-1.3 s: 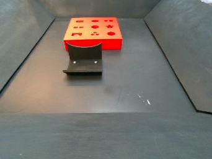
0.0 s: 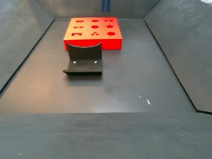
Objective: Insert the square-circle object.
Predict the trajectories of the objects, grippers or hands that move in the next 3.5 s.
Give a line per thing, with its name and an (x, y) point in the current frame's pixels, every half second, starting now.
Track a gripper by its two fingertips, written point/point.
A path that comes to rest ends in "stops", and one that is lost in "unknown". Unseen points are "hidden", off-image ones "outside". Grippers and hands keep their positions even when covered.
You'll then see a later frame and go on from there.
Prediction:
blue two-pronged peg: (106, 1) (108, 6) (106, 9) (107, 10) (109, 10) (109, 10) (108, 14) (108, 20)
robot gripper: outside (102, 2)/(114, 2) (101, 4)/(112, 4) (102, 5)/(113, 5) (104, 4)/(115, 4) (104, 6)/(115, 6) (103, 10)/(114, 10) (103, 17)/(114, 17)

